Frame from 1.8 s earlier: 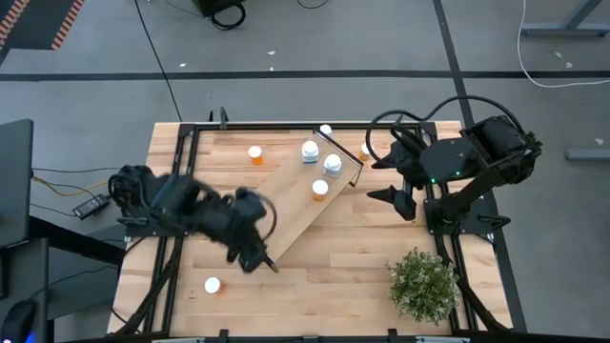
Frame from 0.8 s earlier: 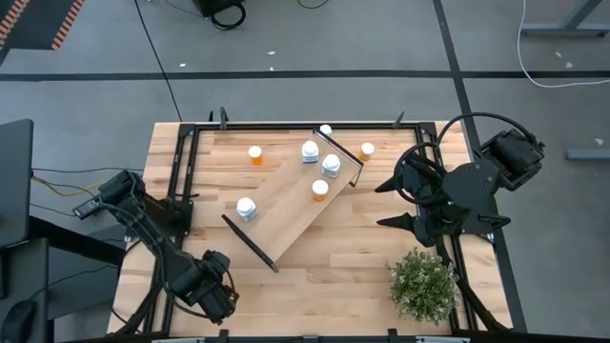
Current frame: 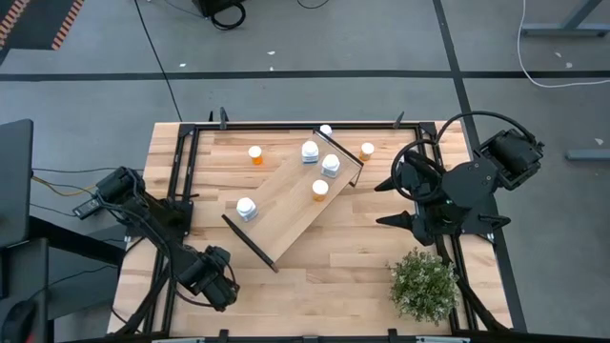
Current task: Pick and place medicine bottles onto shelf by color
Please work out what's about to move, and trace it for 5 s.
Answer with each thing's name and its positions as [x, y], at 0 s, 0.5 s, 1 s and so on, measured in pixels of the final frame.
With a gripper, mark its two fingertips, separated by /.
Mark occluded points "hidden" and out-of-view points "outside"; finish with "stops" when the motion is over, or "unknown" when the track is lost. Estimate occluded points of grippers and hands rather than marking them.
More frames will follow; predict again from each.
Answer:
robot's left gripper: [204, 279]/[222, 290] [209, 280]/[223, 291] [212, 284]/[223, 292] [214, 282]/[225, 293] [230, 242]/[241, 252] [259, 224]/[269, 236] [264, 223]/[272, 236] [269, 226]/[277, 240] [269, 223]/[280, 242] [276, 193]/[289, 213] [272, 136]/[280, 156]
robot's right gripper: [377, 221]/[376, 191] [376, 219]/[375, 189] [377, 219]/[377, 189] [377, 219]/[377, 189] [378, 219]/[377, 189] [382, 218]/[383, 188] [382, 217]/[383, 188] [382, 217]/[383, 188] [383, 216]/[384, 187] [369, 179]/[381, 157] [363, 140]/[383, 127]

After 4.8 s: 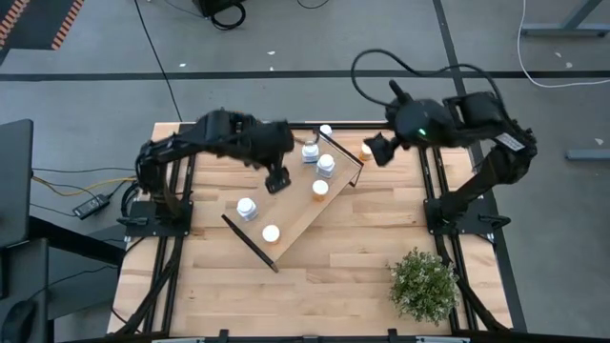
robot's left gripper: [276, 151]/[286, 173] [249, 110]/[258, 129] [242, 114]/[253, 130] [243, 119]/[254, 135] [243, 121]/[255, 136] [245, 125]/[257, 140] [245, 127]/[258, 142] stops
robot's right gripper: [364, 142]/[382, 127] [357, 145]/[377, 139] [361, 149]/[380, 148] [359, 154]/[377, 151] [362, 147]/[380, 145] [361, 146]/[380, 143] [362, 149]/[381, 146] [360, 148]/[378, 146] stops

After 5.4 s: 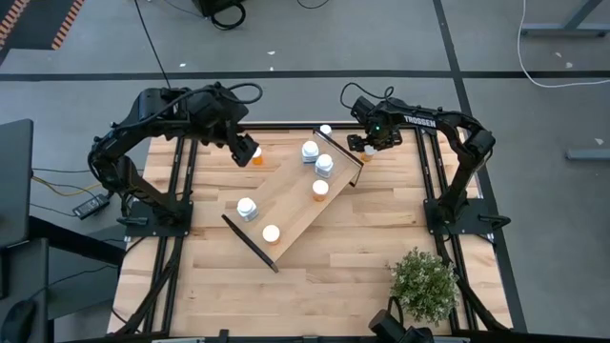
orange pill bottle with white cap: [368, 152] [369, 152] [371, 151] [373, 150] [370, 146] [357, 140] [343, 136] [322, 146] [315, 145] [316, 141] [317, 138]
robot's left gripper: [245, 130]/[258, 145] [245, 133]/[258, 148] [242, 134]/[255, 150] [241, 135]/[254, 150] [242, 134]/[254, 150] [252, 127]/[263, 144] [277, 116]/[288, 133] [299, 116]/[308, 134] stops
robot's right gripper: [361, 153]/[377, 151] [364, 153]/[376, 151] [365, 155]/[377, 153] [361, 158]/[373, 155] [373, 148]/[386, 145] [365, 144]/[376, 139] [345, 142]/[352, 134] [326, 156]/[332, 147] [318, 149]/[324, 140] [317, 143]/[323, 134] [315, 133]/[322, 125]

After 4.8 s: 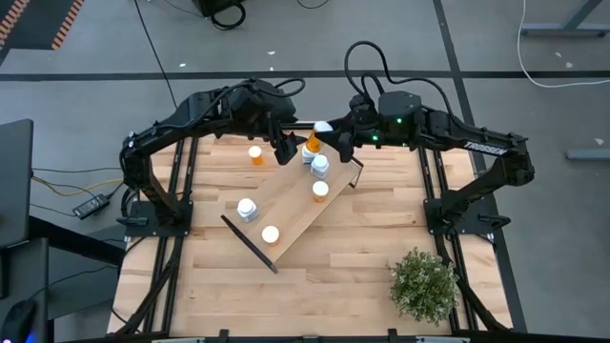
orange pill bottle with white cap: [317, 137] [317, 139] [302, 172] [295, 203] [294, 213] [295, 212] [296, 208] [297, 212] [297, 217] stops
robot's left gripper: [297, 120]/[306, 138] [287, 117]/[296, 136] [263, 111]/[274, 128] [257, 125]/[267, 144] [260, 135]/[268, 155] [263, 145]/[269, 166] [264, 149]/[270, 170] stops
robot's right gripper: [315, 133]/[322, 125] [315, 135]/[322, 126] [299, 174]/[304, 160] [287, 211]/[294, 197] [288, 218]/[296, 204] [290, 217]/[299, 203] [289, 216]/[299, 201] [290, 215]/[300, 200] [283, 214]/[294, 198] [294, 248]/[302, 230] [291, 251]/[298, 235]

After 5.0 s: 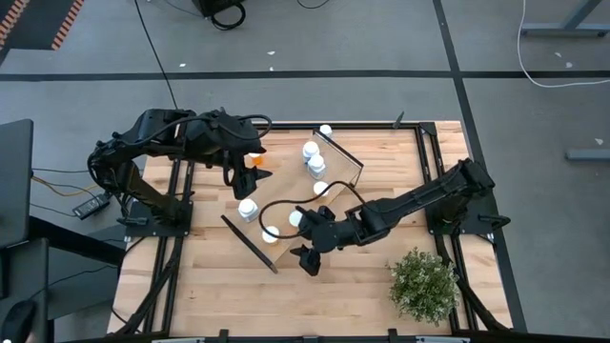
robot's left gripper: [266, 151]/[272, 173] [266, 152]/[272, 173] [265, 152]/[271, 173] [265, 152]/[270, 173] [265, 141]/[272, 161] [260, 125]/[270, 144] [258, 116]/[269, 134] stops
robot's right gripper: [291, 251]/[298, 235] [288, 236]/[296, 221] [303, 236]/[311, 221] [310, 225]/[321, 211] [314, 162]/[328, 150] [315, 150]/[328, 139] [309, 162]/[323, 148] [314, 173]/[327, 157] [308, 171]/[323, 155] [311, 168]/[323, 155] [316, 168]/[323, 160]

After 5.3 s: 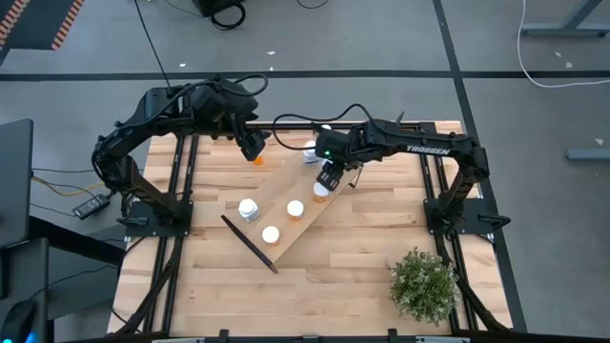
robot's left gripper: [258, 117]/[270, 133] [256, 119]/[268, 135] [256, 119]/[268, 135] [256, 119]/[268, 135] [252, 107]/[264, 122] [249, 113]/[257, 123] [252, 105]/[259, 119] [249, 114]/[257, 125] [241, 132]/[252, 145] [245, 138]/[259, 152] [248, 145]/[264, 156]
robot's right gripper: [327, 169]/[334, 159] [335, 167]/[343, 157] [334, 168]/[344, 156] [337, 167]/[350, 155] [345, 147]/[361, 137] [355, 131]/[370, 120] [366, 122]/[381, 109] [374, 108]/[392, 97] [374, 109]/[392, 98] [372, 111]/[389, 102] [370, 116]/[387, 105]

